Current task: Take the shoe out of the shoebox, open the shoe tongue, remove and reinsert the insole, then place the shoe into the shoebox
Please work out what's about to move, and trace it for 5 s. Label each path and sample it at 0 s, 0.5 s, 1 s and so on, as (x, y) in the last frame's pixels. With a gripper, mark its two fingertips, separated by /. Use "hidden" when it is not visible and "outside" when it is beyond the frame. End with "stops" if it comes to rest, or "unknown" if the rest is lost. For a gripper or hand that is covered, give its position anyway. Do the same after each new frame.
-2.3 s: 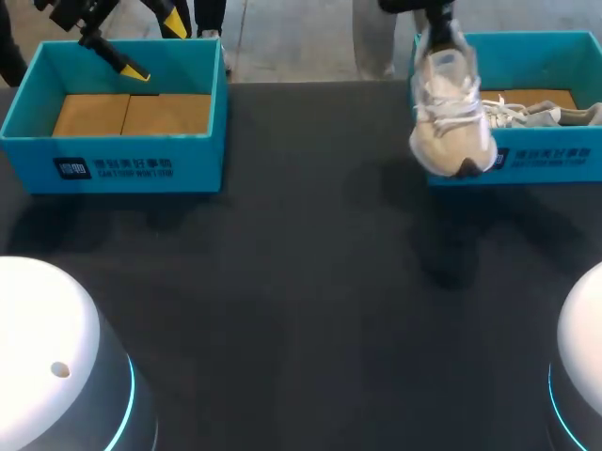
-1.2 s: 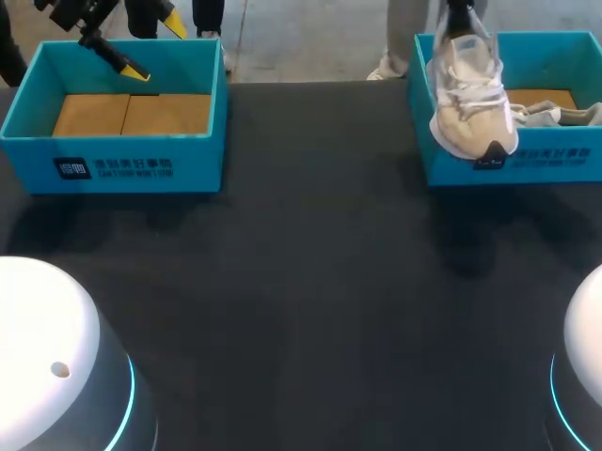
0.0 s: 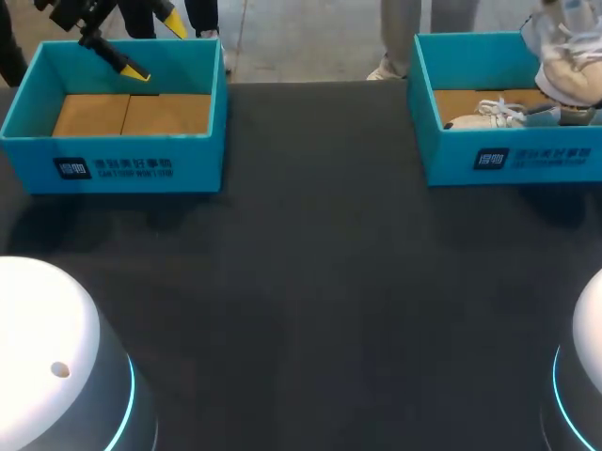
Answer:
beige and white sneaker: (569, 50) (549, 46) (530, 41) (530, 36) (531, 31) (531, 26) (530, 26) (525, 28) (523, 40) (525, 58) (527, 72)
robot's right gripper: (555, 0)/outside outside (580, 2)/outside (594, 6)/(600, 3) outside outside outside outside (600, 29)/outside outside outside

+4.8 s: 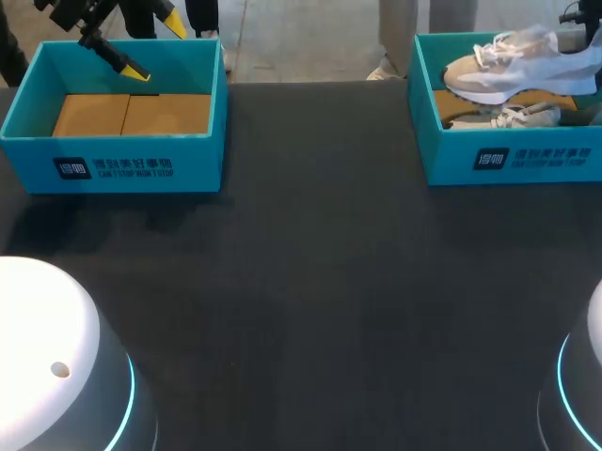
beige and white sneaker: (527, 69) (527, 76) (527, 77) (527, 66) (527, 55) (527, 46) (524, 39) (521, 41) (518, 48) (517, 56) (515, 64)
robot's right gripper: outside (600, 69)/outside outside outside outside outside outside (595, 28)/outside (589, 36)/(596, 35) (586, 44)/(593, 43) (584, 55)/(591, 53)

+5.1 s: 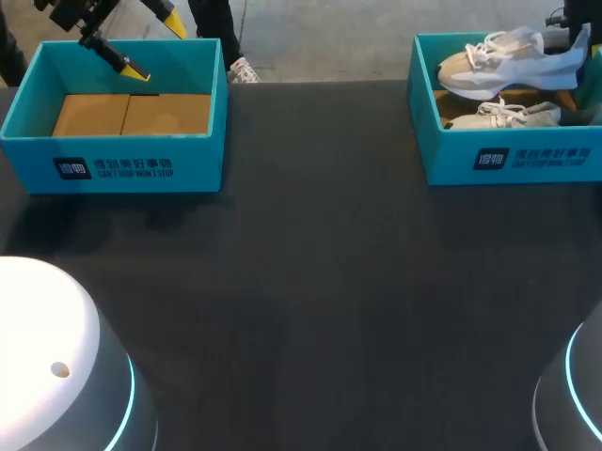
beige and white sneaker: (515, 66) (512, 74) (510, 80) (509, 83) stops
robot's right gripper: (583, 57)/(590, 55) (578, 68)/(585, 67) (576, 76)/(582, 75) (574, 81)/(581, 80) (572, 87)/(578, 86) (570, 91)/(577, 90) (567, 87)/(580, 85) (565, 78)/(582, 76) (565, 58)/(583, 56) (562, 39)/(582, 38) (558, 41)/(579, 39)

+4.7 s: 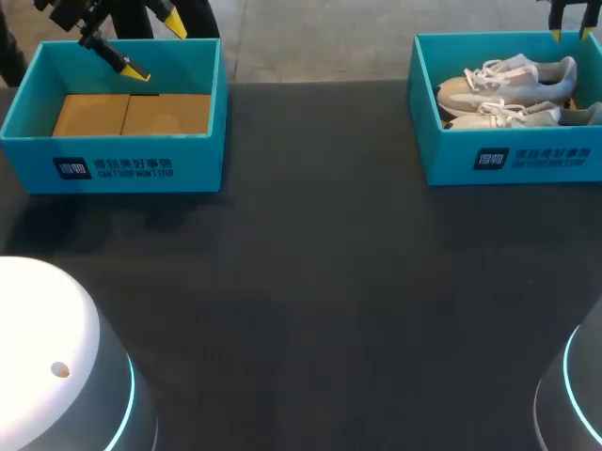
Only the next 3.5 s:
robot's left gripper: (182, 38)/(149, 76) (192, 22)/(157, 63) (195, 18)/(169, 64) (192, 25)/(177, 69) (189, 39)/(193, 74) (182, 46)/(207, 67) (170, 56)/(211, 61) (154, 95)/(203, 93)
robot's right gripper: (560, 38)/(580, 36) (556, 41)/(579, 39) (553, 43)/(576, 40) (553, 51)/(579, 47) (554, 60)/(587, 55) (568, 60)/outside (577, 82)/outside (593, 93)/outside

